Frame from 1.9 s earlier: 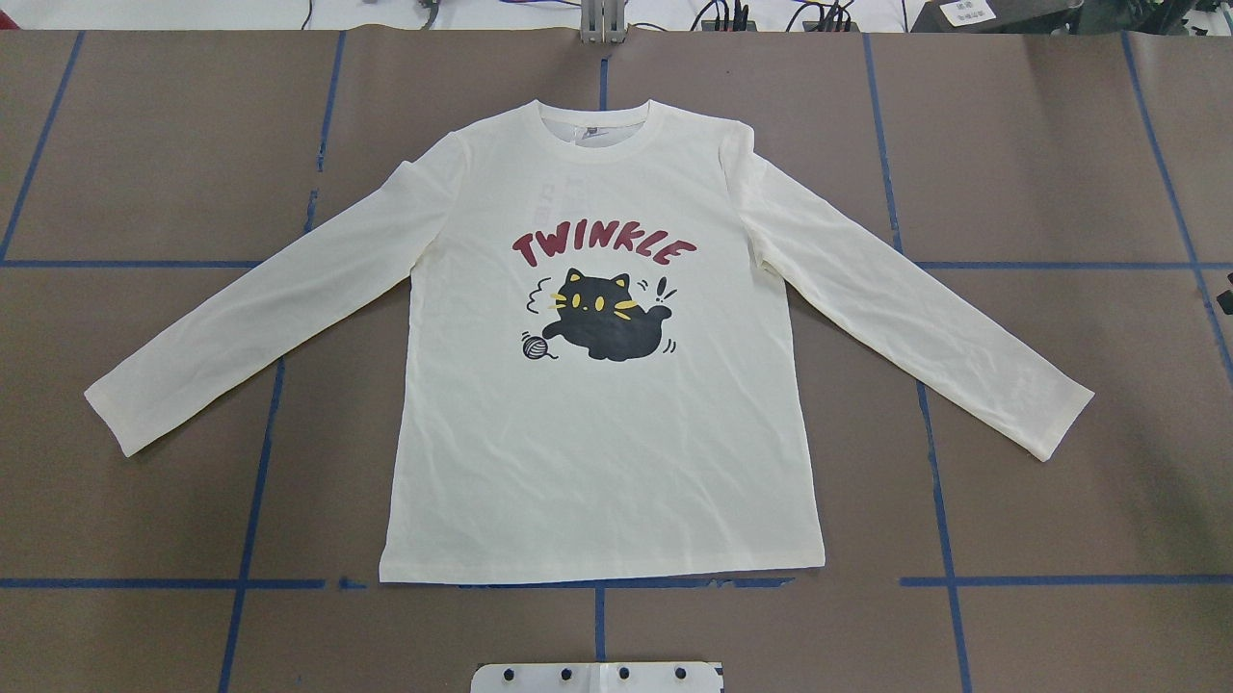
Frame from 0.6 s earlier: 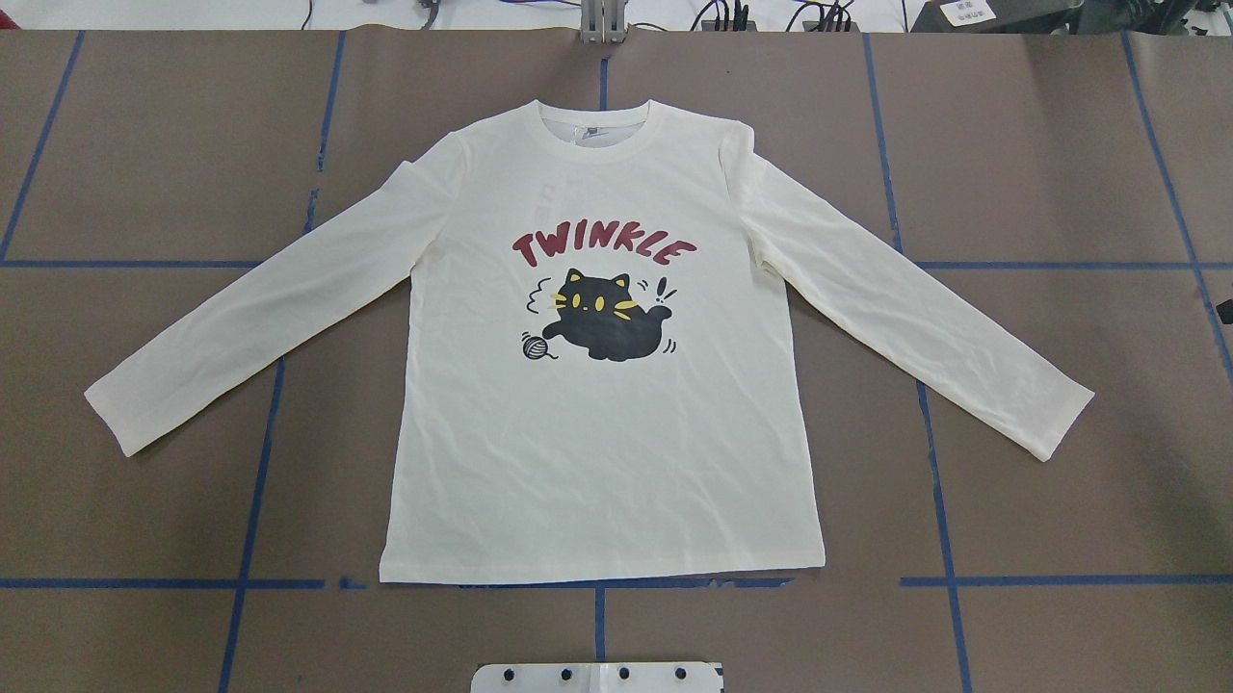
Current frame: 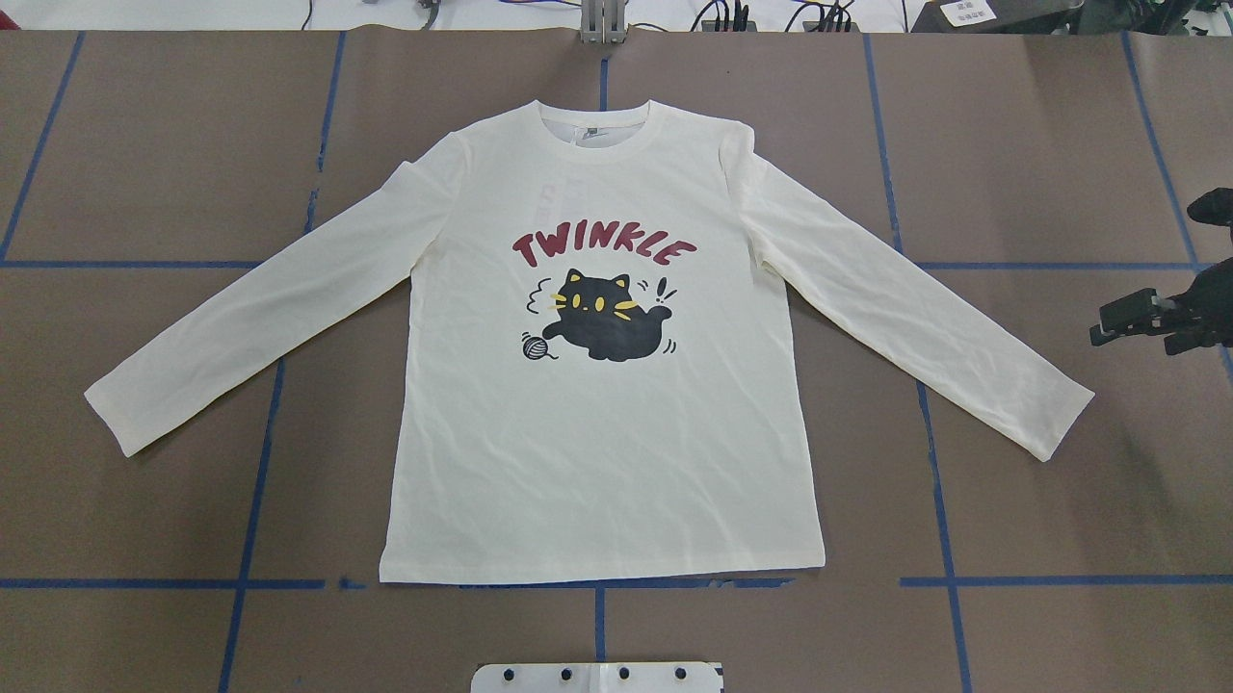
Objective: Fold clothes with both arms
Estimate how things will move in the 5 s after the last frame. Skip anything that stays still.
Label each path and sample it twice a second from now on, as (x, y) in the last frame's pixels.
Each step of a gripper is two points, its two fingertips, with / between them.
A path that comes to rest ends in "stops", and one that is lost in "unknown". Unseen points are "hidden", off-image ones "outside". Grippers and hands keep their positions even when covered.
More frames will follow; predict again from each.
white long-sleeve shirt: (597, 339) (597, 339) (597, 339) (596, 339) (588, 338) (570, 337) (557, 338) stops
robot's left gripper: outside outside outside outside outside outside outside outside (54, 293)/(119, 292) (77, 351)/(139, 343) (69, 375)/(118, 369)
robot's right gripper: (1096, 337)/(1165, 344) (1046, 370)/(1103, 385) (1053, 386)/(1095, 398) (1068, 393)/(1069, 393) (955, 359)/(956, 359) (688, 246)/(689, 247) (490, 208)/(491, 208) (428, 229)/(451, 239) (375, 213)/(444, 249) (479, 212)/(548, 254) (552, 215)/(618, 258)

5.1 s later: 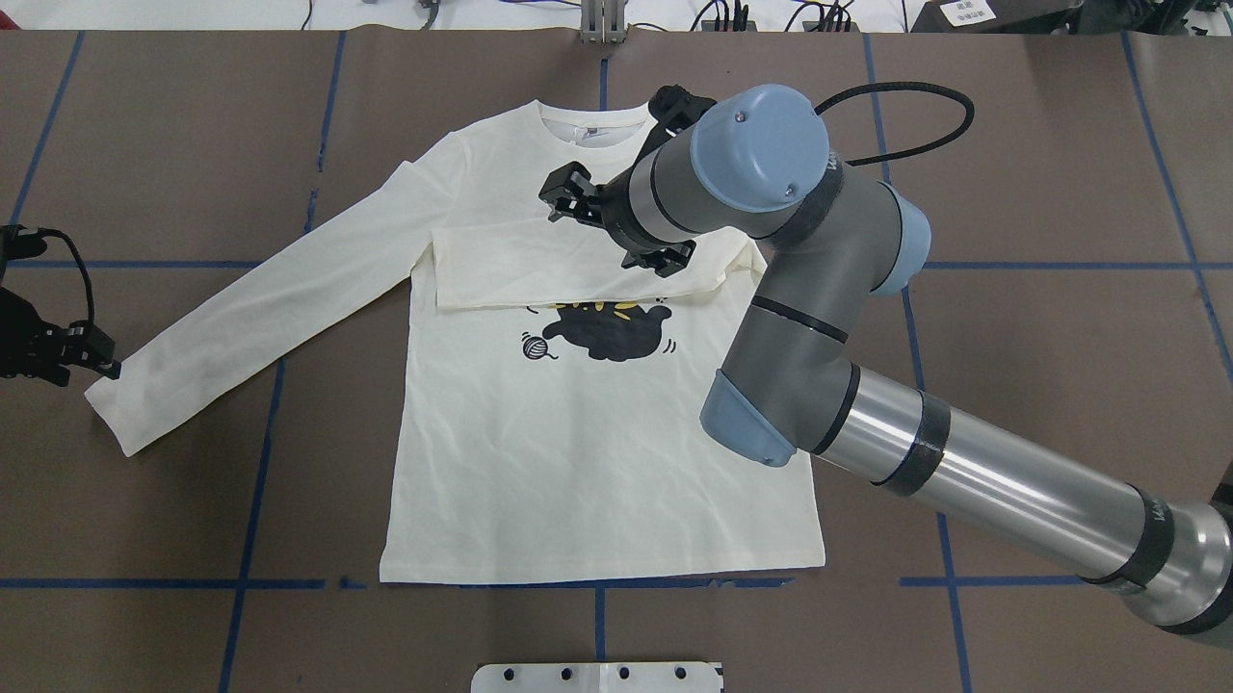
white long-sleeve shirt: (551, 339) (551, 339) (552, 339) (568, 340) (583, 342) (592, 344) stops
robot's left gripper: (71, 380)/(119, 374) (82, 400)/(128, 395) (99, 404)/(117, 402) (164, 392)/(166, 392) (388, 285)/(390, 284) (610, 167)/(612, 166) (715, 213)/(717, 211) (740, 226)/(772, 209) (644, 299)/(693, 273) (555, 334)/(609, 307) (532, 344)/(585, 317)
robot's right gripper: (556, 216)/(622, 258) (565, 220)/(631, 262) (565, 220)/(631, 263) (591, 225)/(657, 267) (723, 219)/(787, 258) (844, 210)/(908, 246) (883, 205)/(948, 239) (890, 211)/(955, 245) (851, 276)/(917, 309) (765, 432)/(830, 466) (758, 515)/(818, 553)

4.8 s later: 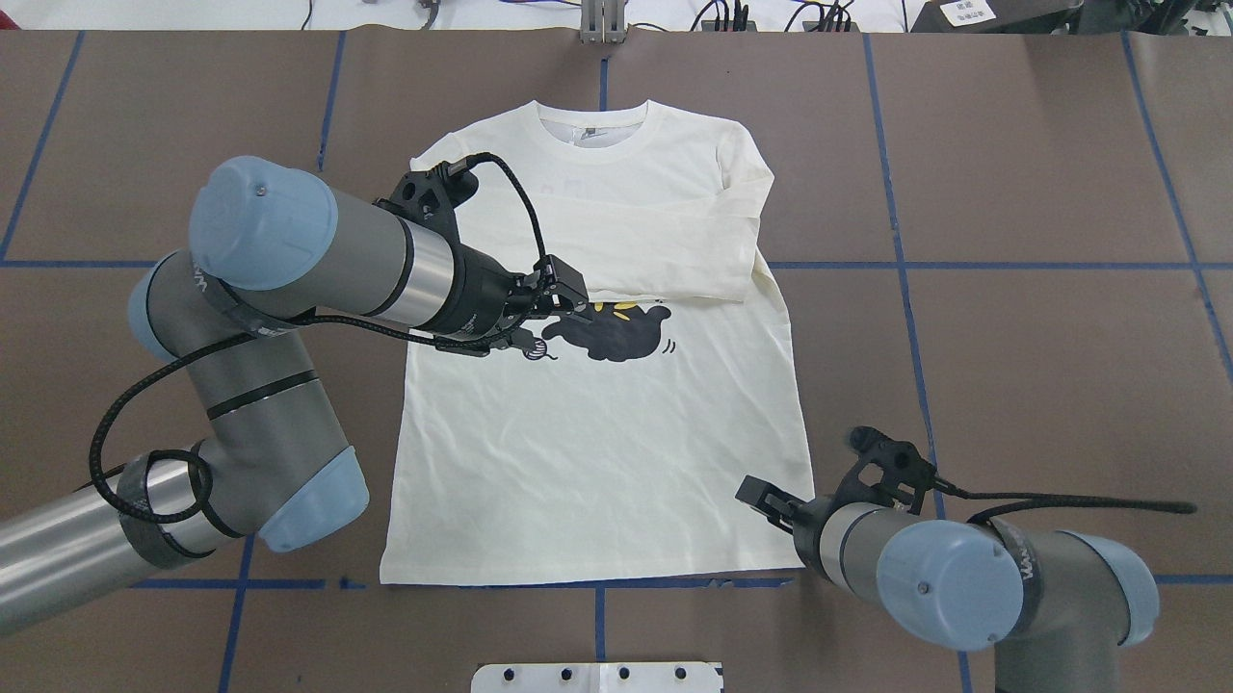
robot's left gripper: (536, 341)/(589, 314) (533, 351)/(586, 325) (538, 359)/(591, 334) (538, 361)/(591, 336) (517, 443)/(570, 419) (422, 550)/(480, 529) (376, 570)/(433, 549) (363, 584)/(418, 565) (368, 591)/(413, 576) (371, 590)/(405, 579) (386, 589)/(390, 587)
robot's right gripper: (753, 499)/(816, 537) (773, 529)/(831, 566) (790, 545)/(830, 570) (816, 556)/(817, 558) (823, 568)/(825, 569) (819, 577)/(821, 578) stops

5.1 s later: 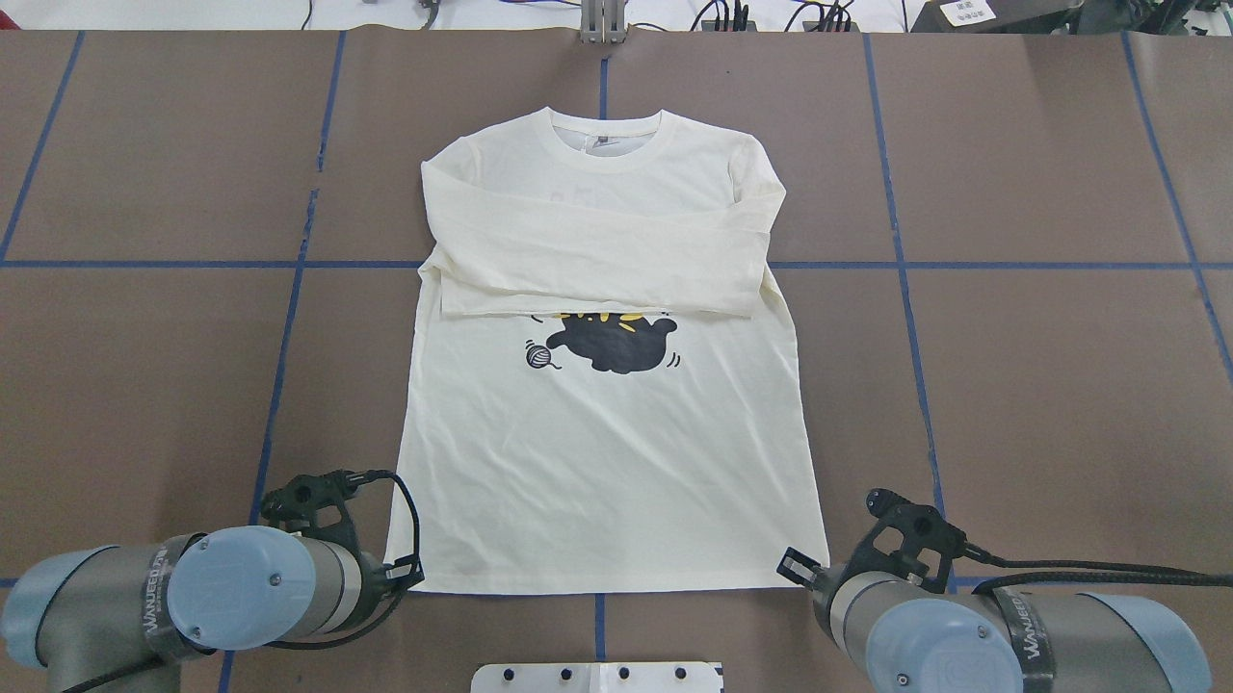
white long-sleeve shirt: (607, 358) (608, 373) (607, 371) (603, 326) (603, 290) (602, 264) stops
robot's left gripper: (389, 590)/(389, 590) (389, 614)/(390, 614) (383, 605)/(384, 605) (423, 399)/(424, 399) (404, 233)/(404, 233) (403, 181)/(403, 181) (406, 175)/(407, 175) (408, 168)/(421, 164) (414, 172)/(430, 167) (418, 187)/(435, 182) (414, 192)/(432, 186)
robot's right gripper: (819, 577)/(821, 578) (827, 582)/(829, 584) (825, 548)/(827, 549) (814, 370)/(816, 371) (803, 241)/(805, 242) (782, 185)/(784, 186) (774, 180)/(776, 181) (760, 172)/(770, 177) (755, 237)/(797, 264) (761, 277)/(804, 308) (760, 297)/(802, 328)

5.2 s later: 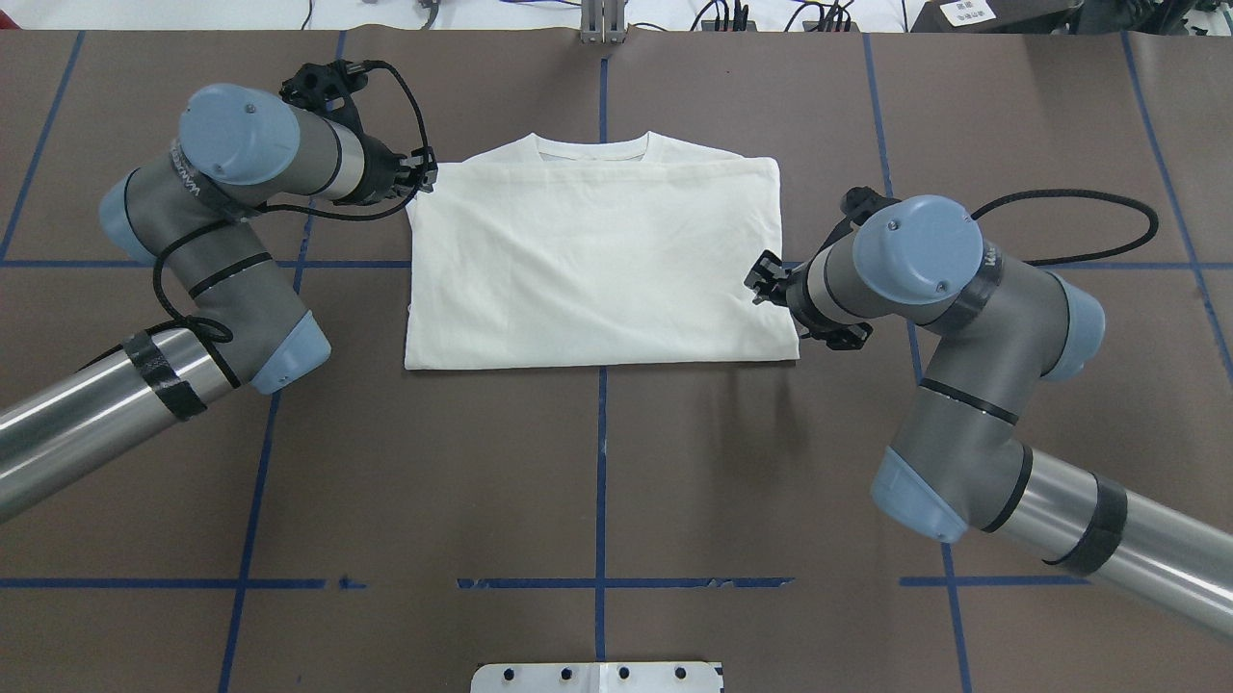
robot's right gripper: (753, 315)/(795, 346) (769, 330)/(809, 362) (775, 334)/(811, 366) (781, 345)/(794, 359) (786, 345)/(786, 345) (789, 342)/(789, 342) (783, 325)/(807, 349) (777, 335)/(804, 362) (789, 350)/(789, 350) (790, 347)/(790, 347) (815, 378)/(815, 378)

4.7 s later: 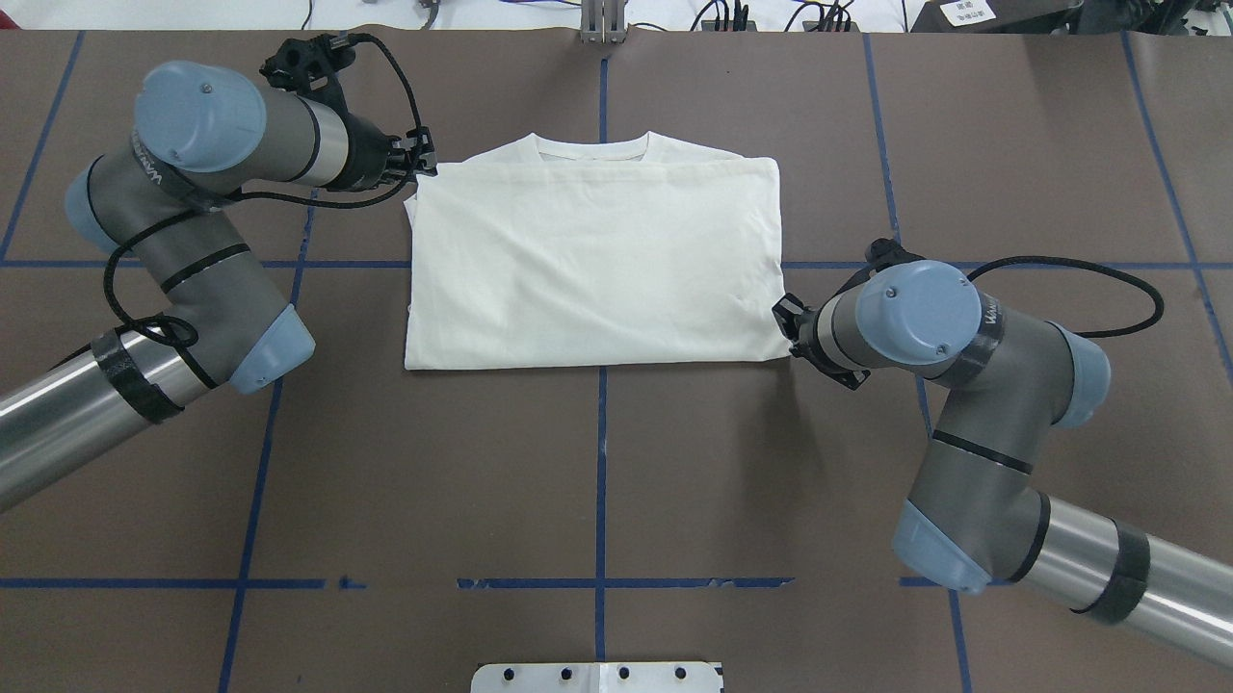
white long-sleeve shirt: (599, 256) (625, 284) (691, 381) (710, 427) (721, 454) (721, 454) (721, 454) (721, 454) (714, 453) (702, 451) (667, 429)
robot's left gripper: (416, 176)/(436, 169) (415, 174)/(436, 167) (428, 223)/(450, 211) (446, 325)/(474, 307) (481, 435)/(515, 411) (476, 450)/(509, 428) (481, 440)/(509, 421) (481, 436)/(509, 418) (482, 430)/(506, 415) (482, 408)/(483, 408) (457, 310)/(457, 310)
robot's right gripper: (797, 349)/(797, 349) (819, 408)/(819, 408) (835, 594)/(835, 594) outside (820, 545)/(890, 598) (827, 471)/(893, 525) (832, 459)/(897, 512) (833, 462)/(897, 514) (832, 465)/(897, 517) (830, 467)/(895, 518) (812, 464)/(876, 515)

